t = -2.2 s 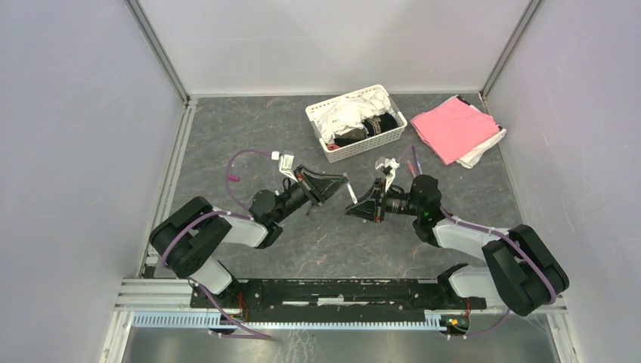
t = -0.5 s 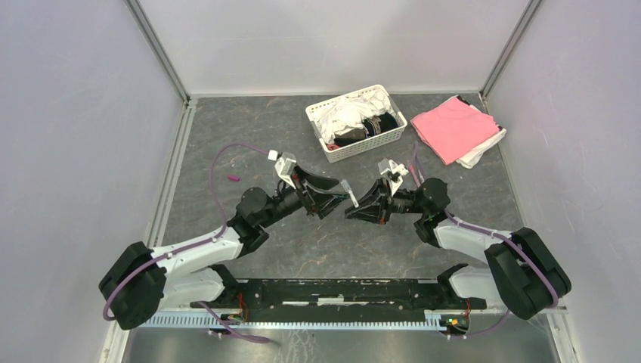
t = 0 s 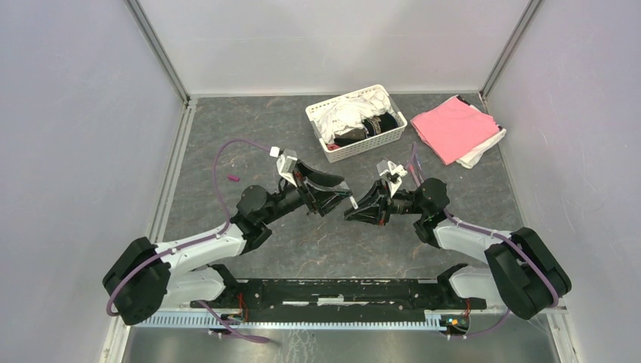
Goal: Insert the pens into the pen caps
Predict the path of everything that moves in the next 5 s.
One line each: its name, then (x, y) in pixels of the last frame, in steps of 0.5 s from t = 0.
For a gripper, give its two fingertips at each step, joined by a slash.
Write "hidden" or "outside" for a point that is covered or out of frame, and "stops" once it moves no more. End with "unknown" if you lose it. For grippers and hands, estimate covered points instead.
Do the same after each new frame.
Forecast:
white pen: (355, 204) (355, 204) (355, 203) (355, 202) (356, 202) (355, 203) (358, 199) (369, 189) (381, 178) stops
clear pen cap: (346, 187) (346, 187) (346, 186) (348, 185) (349, 185) (338, 174) (326, 170) (322, 178) hidden hidden hidden
robot's left gripper: (344, 178)/(352, 190) (345, 179)/(351, 189) (347, 181)/(350, 186) (352, 181)/(352, 181) (353, 182)/(353, 182) (341, 169)/(341, 170) (319, 159)/(319, 159) (318, 177)/(319, 177) (337, 198)/(337, 198) (341, 204)/(341, 204) (337, 200)/(345, 201)
robot's right gripper: (344, 214)/(344, 213) (344, 215)/(344, 213) (344, 215)/(344, 213) (344, 214)/(344, 212) (347, 213)/(347, 212) (344, 213)/(344, 212) (344, 211)/(344, 210) (363, 196)/(363, 195) (377, 185)/(377, 184) stops

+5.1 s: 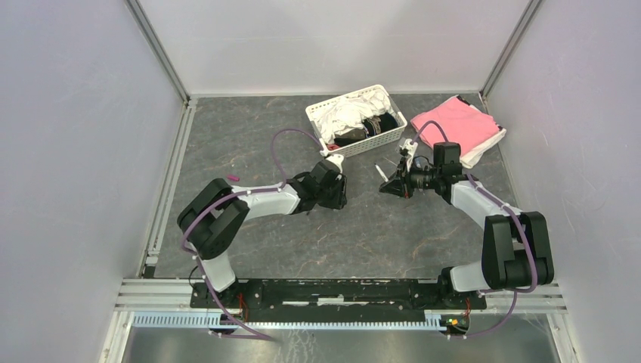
white pen: (386, 178) (399, 173) (418, 164) (432, 142) (435, 132) (407, 146) (390, 175) (385, 183) stops
robot's left gripper: (336, 199)/(345, 201) (332, 176)/(348, 181) (312, 148)/(333, 153) (291, 111)/(315, 113) (291, 114)/(316, 113) (264, 138)/(291, 134) (263, 154)/(288, 148) (264, 151)/(290, 145) (265, 150)/(291, 143) (267, 148)/(292, 141) (270, 145)/(295, 139)
robot's right gripper: (380, 188)/(381, 187) (384, 186)/(385, 185) (413, 171)/(414, 171) (431, 152)/(432, 152) (435, 139)/(436, 138) (397, 161)/(398, 161) (387, 190)/(388, 189) (387, 188)/(388, 187) (385, 189)/(388, 185) (384, 179)/(391, 172) (398, 165)/(405, 159)

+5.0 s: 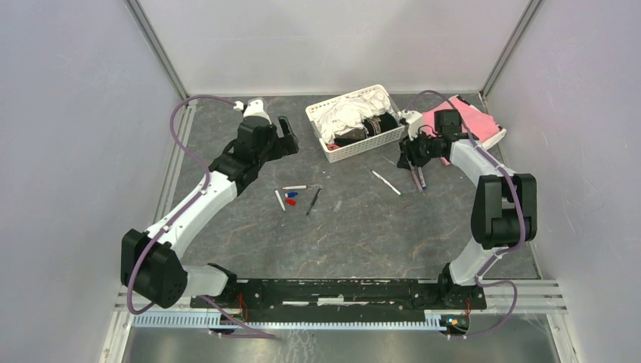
blue-grey marker pen: (421, 175) (421, 175) (421, 175) (421, 175) (421, 175) (426, 174) (423, 162) (396, 177) (381, 179) stops
light blue pen cap: hidden hidden hidden (417, 160) (417, 160) (417, 159) (413, 145) (385, 158) (368, 162) stops
robot's left gripper: (270, 145)/(295, 139) (272, 144)/(296, 138) (271, 146)/(296, 140) (271, 146)/(296, 140) (271, 147)/(296, 141) (271, 147)/(296, 140) (298, 142)/(318, 136) (326, 153)/(341, 144) (354, 158)/(366, 150) (368, 160)/(375, 155) (372, 162)/(373, 161)
robot's right gripper: (398, 165)/(405, 160) (412, 164)/(416, 161) (412, 170)/(416, 168) (422, 165)/(426, 163) (420, 170)/(424, 169) (427, 169)/(427, 169) (422, 157)/(422, 157) (393, 172)/(393, 172) (377, 175)/(377, 175) stops

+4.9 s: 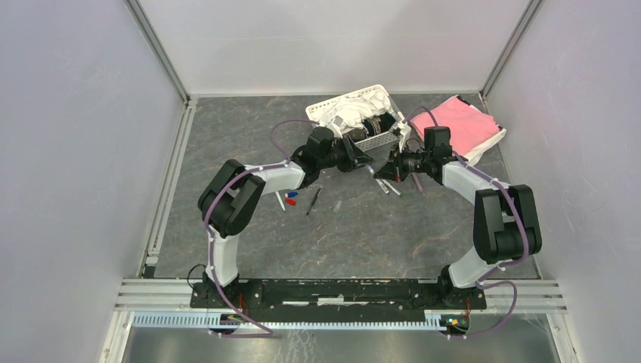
blue-grey marker pen: (379, 180) (379, 180) (379, 188) (379, 191) (379, 192) (380, 192) (380, 192) (381, 192) (385, 194) (395, 204) (397, 208)
light blue pen cap: (367, 164) (366, 165) (357, 158) (351, 155) (347, 154) (344, 159) (340, 164) (335, 171) (335, 171) (338, 176) (345, 183)
robot's left gripper: (372, 162)/(374, 161) (370, 161)/(372, 160) (357, 150)/(358, 149) (348, 149)/(349, 149) (351, 148)/(352, 148) (352, 151)/(353, 151) (344, 159)/(345, 159) (338, 168)/(340, 168) (338, 168)/(339, 168) (339, 171)/(341, 171) (345, 180)/(347, 180)
robot's right gripper: (375, 174)/(375, 174) (375, 175)/(375, 175) (374, 184)/(374, 184) (375, 186)/(375, 186) (374, 186)/(374, 186) (373, 186)/(373, 186) (376, 187)/(376, 187) (377, 187)/(377, 187) (378, 187)/(378, 187) (394, 203)/(394, 203) (393, 203)/(393, 203)

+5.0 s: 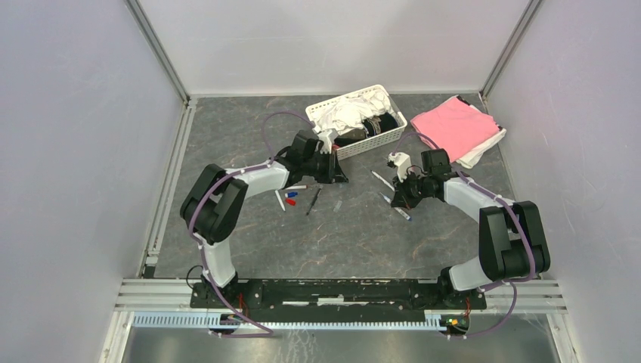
clear pen cap: (338, 206) (338, 206) (338, 206) (338, 206) (338, 206) (338, 206) (339, 205) (343, 204) (342, 198) (344, 196) (347, 195)
blue-grey marker pen: (397, 208) (397, 208) (396, 209) (395, 209) (392, 209) (391, 209) (390, 211) (387, 214) (386, 214) (385, 215) (377, 217)
robot's left gripper: (345, 180)/(347, 180) (344, 183)/(346, 183) (343, 186)/(346, 186) (334, 180)/(341, 180) (332, 190)/(339, 191) (335, 203)/(341, 204) (339, 203)/(341, 203) (345, 198)/(346, 198) (343, 194)/(344, 193) (344, 193)/(345, 192) (346, 190)/(348, 189)
robot's right gripper: (393, 203)/(393, 203) (391, 203)/(391, 203) (391, 203)/(391, 203) (390, 203)/(390, 203) (388, 203)/(388, 203) (386, 204)/(386, 204) (386, 205)/(386, 205) (384, 209)/(384, 209) (382, 209)/(382, 209) (381, 209)/(381, 209) (373, 213)/(373, 213)

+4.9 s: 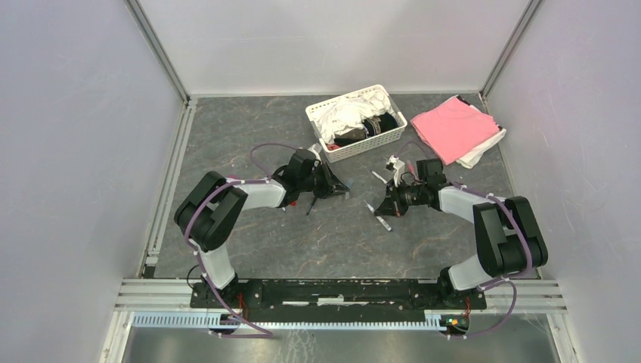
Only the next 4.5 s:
blue-grey marker pen: (379, 217) (368, 220) (363, 220) (361, 220) (360, 220) (358, 217) (355, 215) stops
robot's right gripper: (375, 212)/(375, 212) (363, 215)/(363, 215) (358, 216)/(358, 216) (357, 214)/(357, 214) (357, 213)/(357, 213) (355, 211)/(355, 211) (353, 209)/(353, 209) (352, 210)/(352, 210) (351, 207)/(351, 207) (348, 206)/(348, 206)

